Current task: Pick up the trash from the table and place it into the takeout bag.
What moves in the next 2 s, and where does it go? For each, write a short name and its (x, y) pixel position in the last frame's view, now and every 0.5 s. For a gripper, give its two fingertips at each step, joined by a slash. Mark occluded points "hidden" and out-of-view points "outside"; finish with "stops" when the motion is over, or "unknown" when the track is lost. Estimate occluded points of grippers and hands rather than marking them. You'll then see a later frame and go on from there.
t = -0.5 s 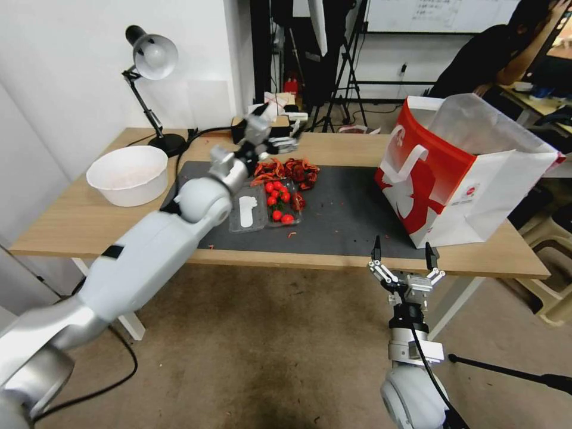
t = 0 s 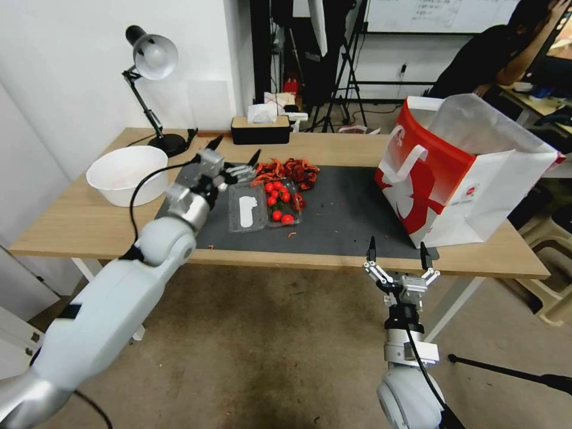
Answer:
robot's left gripper: (228, 133)/(264, 148) (200, 165)/(238, 176) (192, 205)/(231, 213) (182, 223)/(222, 228) (181, 230)/(221, 235)
robot's right gripper: (421, 243)/(373, 239) (417, 244)/(370, 239) (415, 245)/(368, 241) (411, 247)/(365, 244) (410, 248)/(364, 245)

